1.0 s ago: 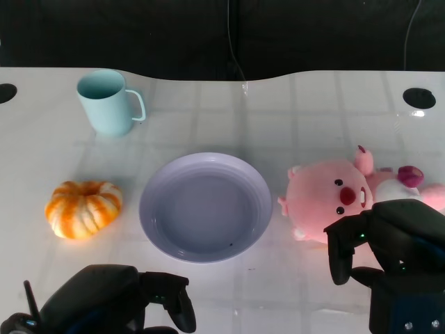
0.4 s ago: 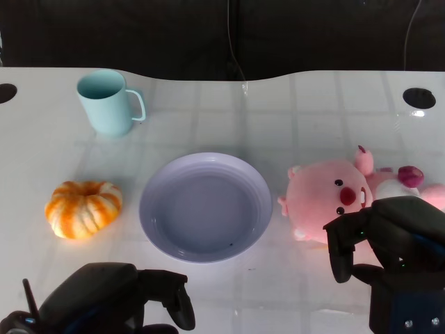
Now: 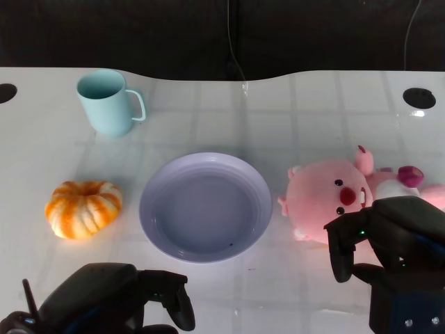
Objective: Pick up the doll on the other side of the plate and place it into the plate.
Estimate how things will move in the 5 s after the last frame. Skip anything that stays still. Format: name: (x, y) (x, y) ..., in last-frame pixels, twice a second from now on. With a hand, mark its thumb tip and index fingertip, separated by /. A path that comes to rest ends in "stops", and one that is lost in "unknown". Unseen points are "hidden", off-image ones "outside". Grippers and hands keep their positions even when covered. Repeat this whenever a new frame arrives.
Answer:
pink plush doll: (353, 200) (353, 200) (353, 200) (353, 200) (351, 196) (345, 186) (339, 176) (331, 163) (317, 138) (258, 135) (205, 175)
right robot hand: (352, 269)/(342, 279) (353, 236)/(325, 216) (366, 231)/(349, 143) (377, 237)/(364, 158) (381, 223)/(373, 165) (376, 208)/(362, 161) (370, 197)/(356, 154) (363, 185)/(351, 141) (350, 160)/(339, 113) (295, 148)/(277, 103) (242, 174)/(218, 135)

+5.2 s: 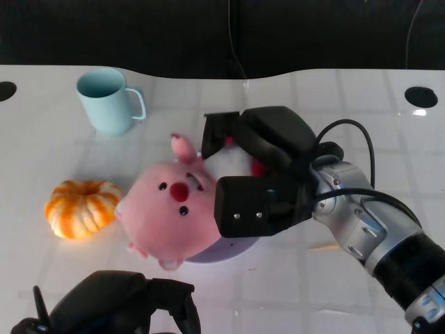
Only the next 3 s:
pink plush doll: (194, 198) (184, 211) (181, 207) (177, 203) stops
right robot hand: (229, 193)/(204, 156) (236, 205)/(197, 160) (269, 223)/(234, 188) (302, 241)/(270, 215) (333, 257)/(307, 245) (351, 266)/(335, 277) (348, 271)/(333, 279)

